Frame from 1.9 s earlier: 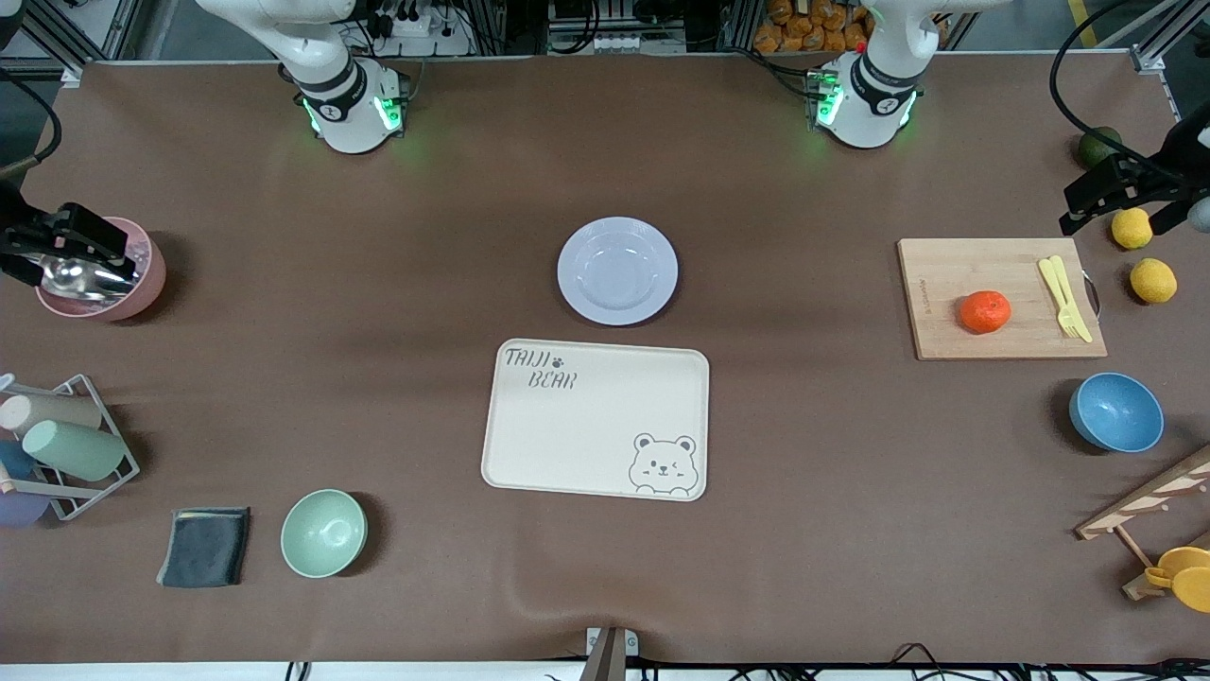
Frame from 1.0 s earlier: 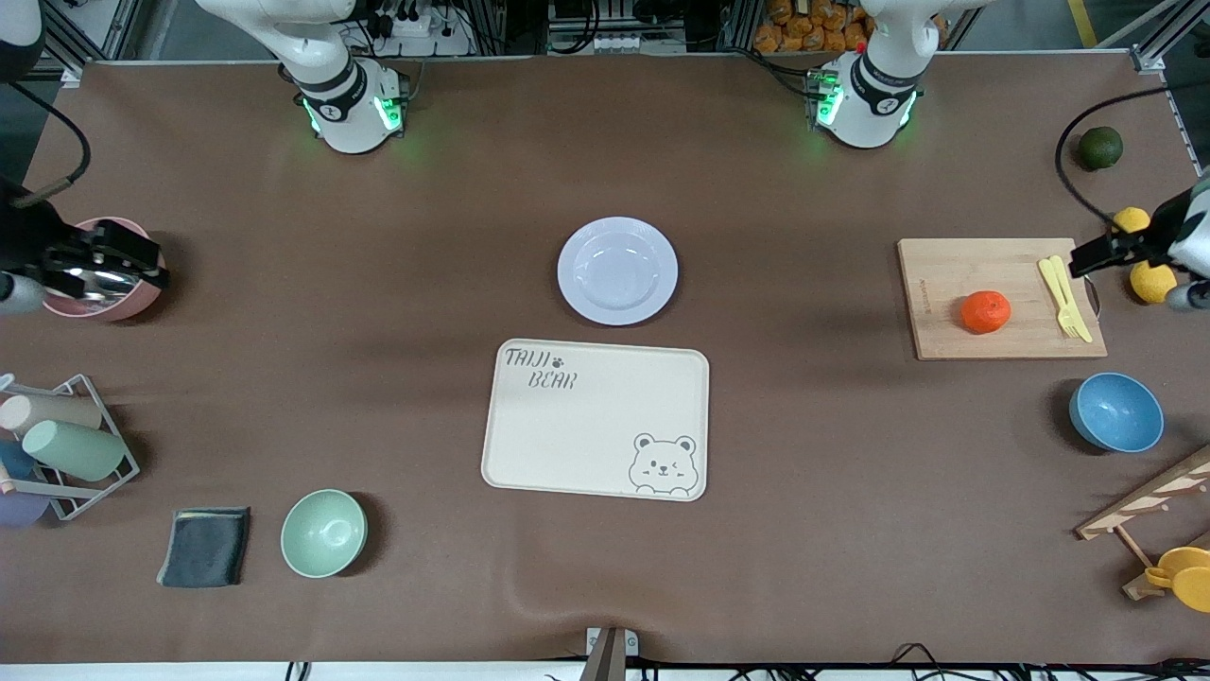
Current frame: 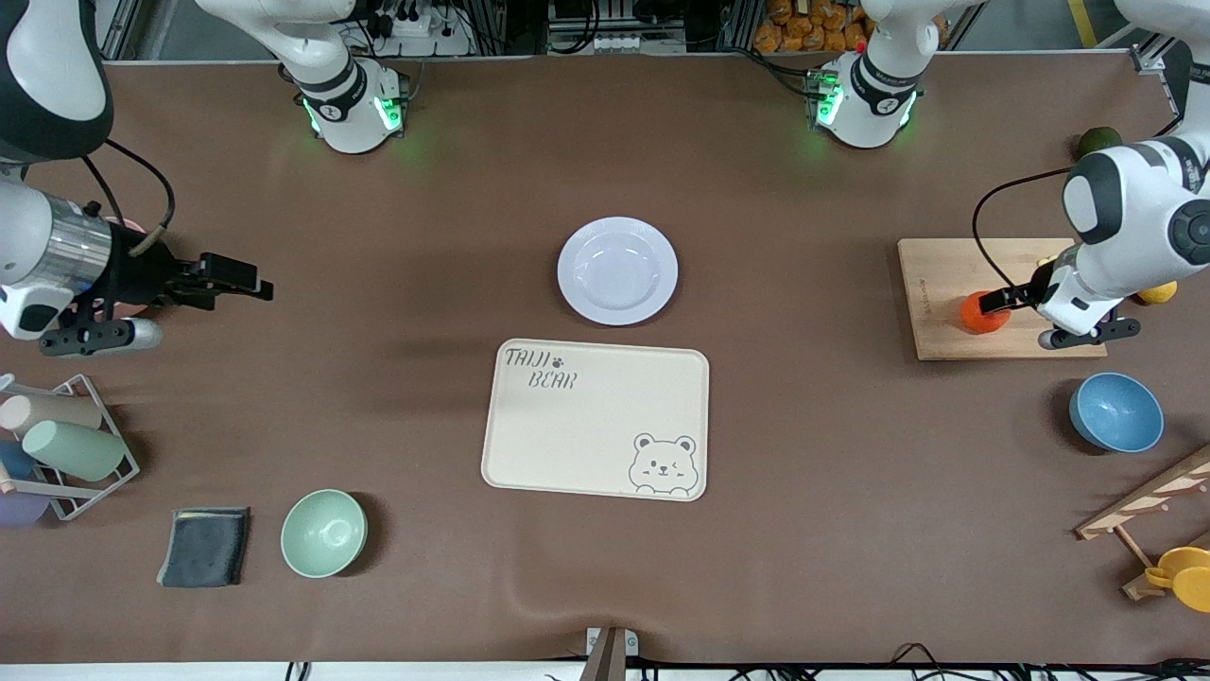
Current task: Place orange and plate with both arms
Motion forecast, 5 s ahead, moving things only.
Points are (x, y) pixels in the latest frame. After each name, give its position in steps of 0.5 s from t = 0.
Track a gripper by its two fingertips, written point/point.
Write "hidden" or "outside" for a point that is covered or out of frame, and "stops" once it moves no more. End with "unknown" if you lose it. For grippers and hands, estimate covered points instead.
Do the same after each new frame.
orange: (983, 312) (983, 312) (983, 312) (969, 322) (890, 330) (753, 294) (646, 259) hidden hidden (614, 284) (614, 284)
robot's left gripper: (985, 310)/(1036, 301) (973, 316)/(1021, 307) (964, 317)/(1009, 309) (966, 326)/(1002, 320) (873, 338)/(910, 336) (724, 295)/(762, 286) (635, 262)/(669, 249) (597, 284)/(627, 267) (598, 297)/(637, 273) (638, 307)/(686, 279) (798, 334)/(859, 311)
robot's right gripper: (216, 302)/(269, 293) (255, 303)/(302, 295) (275, 301)/(317, 294) (292, 291)/(333, 283) (315, 309)/(352, 305) (349, 316)/(381, 312) (403, 321)/(426, 313) (422, 321)/(442, 313) (444, 322)/(461, 313) (474, 316)/(492, 307) (506, 317)/(520, 305)

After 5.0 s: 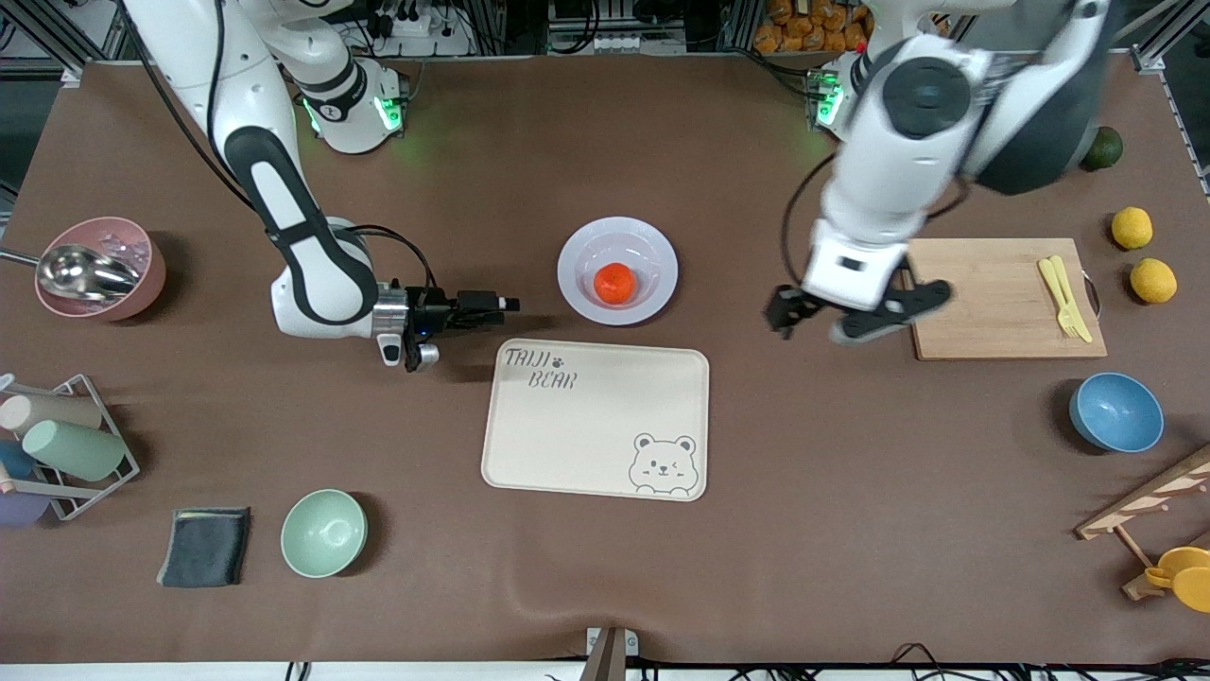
orange: (614, 284) (614, 284) (614, 284) (614, 284) (614, 284) (618, 286) (625, 289) (632, 292) (622, 311) (607, 353) (606, 397)
pale lavender plate: (618, 270) (618, 270) (618, 270) (618, 270) (618, 270) (619, 272) (621, 273) (623, 275) (612, 292) (599, 332) (599, 377)
robot's left gripper: (788, 333)/(850, 311) (929, 306)/(1001, 290) (1009, 282)/(1083, 266) (1026, 274)/(1099, 257) (1025, 267)/(1099, 252) (1025, 261)/(1100, 246) (1019, 261)/(1092, 247) (1005, 261)/(1077, 249) stops
robot's right gripper: (505, 316)/(519, 304) (531, 311)/(546, 300) (544, 302)/(558, 291) (546, 299)/(559, 290) (554, 298)/(566, 290) (569, 291)/(574, 288) (572, 290)/(573, 290) (569, 292)/(569, 291) (564, 299)/(564, 299) (533, 342)/(533, 342) (535, 393)/(535, 393)

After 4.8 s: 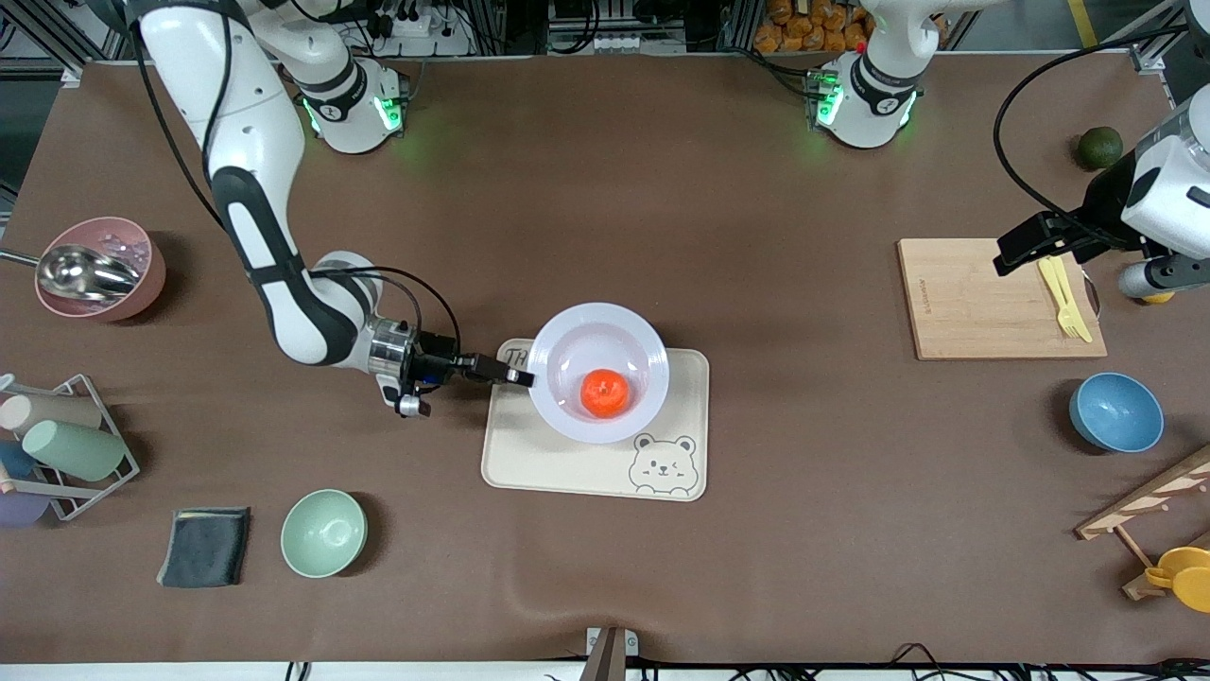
orange: (605, 393) (608, 405) (610, 416) stops
pale lavender plate: (597, 373) (601, 385) (604, 396) stops
robot's left gripper: (1000, 269)/(1072, 257) (1018, 265)/(1089, 251) (1026, 264)/(1097, 251) (1025, 264)/(1096, 251) (1026, 262)/(1098, 249) (1024, 258)/(1097, 245) (1022, 246)/(1097, 234) (1018, 249)/(1095, 241) (1005, 252)/(1082, 247) (1015, 252)/(1092, 246) (996, 242)/(1075, 239)
robot's right gripper: (534, 380)/(534, 380) (543, 406)/(543, 406) (547, 405)/(547, 405) (542, 411)/(549, 406) (533, 414)/(542, 410) (499, 410)/(513, 409) (409, 407)/(427, 405) (307, 412)/(341, 409) (178, 396)/(235, 391) (95, 330)/(165, 329) (61, 299)/(137, 301)

